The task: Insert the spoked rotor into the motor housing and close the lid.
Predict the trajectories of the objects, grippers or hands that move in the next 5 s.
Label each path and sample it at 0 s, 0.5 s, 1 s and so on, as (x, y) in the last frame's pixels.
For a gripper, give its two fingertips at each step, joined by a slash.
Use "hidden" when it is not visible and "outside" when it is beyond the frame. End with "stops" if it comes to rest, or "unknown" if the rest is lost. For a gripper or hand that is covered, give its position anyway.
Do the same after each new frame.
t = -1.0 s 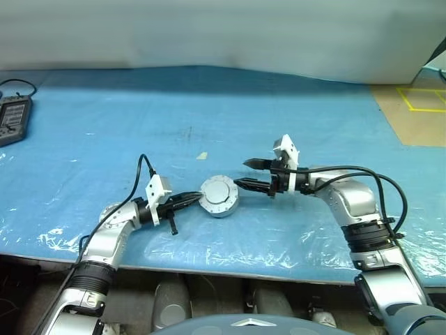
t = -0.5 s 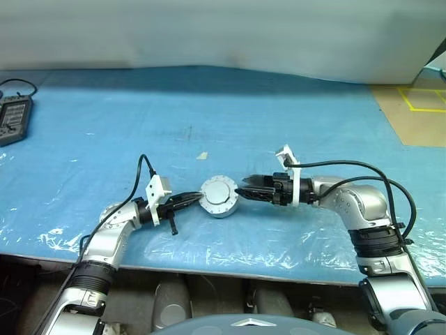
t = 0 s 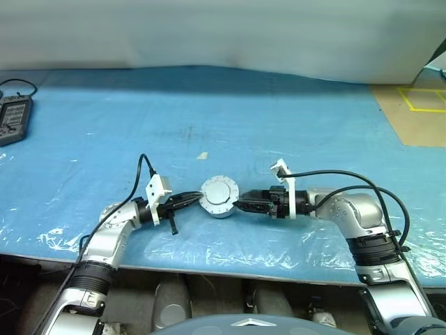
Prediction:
round silver lidded motor housing: (219, 196) (219, 196) (217, 194) (223, 170) (222, 140) (211, 147) (200, 154) (193, 156) (140, 135) (124, 136) (122, 139)
left gripper: (203, 195)/(201, 193) (203, 195)/(201, 193) (202, 195)/(200, 193) (190, 173)/(187, 175) (201, 151)/(195, 154) (204, 147)/(197, 154) (206, 144)/(200, 153) (200, 145)/(196, 154) (141, 123)/(143, 135) (105, 128)/(110, 138) (164, 145)/(151, 139)
right gripper: (233, 203)/(238, 198) (229, 206)/(235, 202) (229, 201)/(233, 202) (235, 174)/(236, 177) (236, 147)/(237, 150) (226, 152)/(228, 155) (216, 158)/(219, 160) (221, 137)/(224, 142) (235, 135)/(237, 140) (236, 136)/(239, 141) (236, 142)/(246, 140)

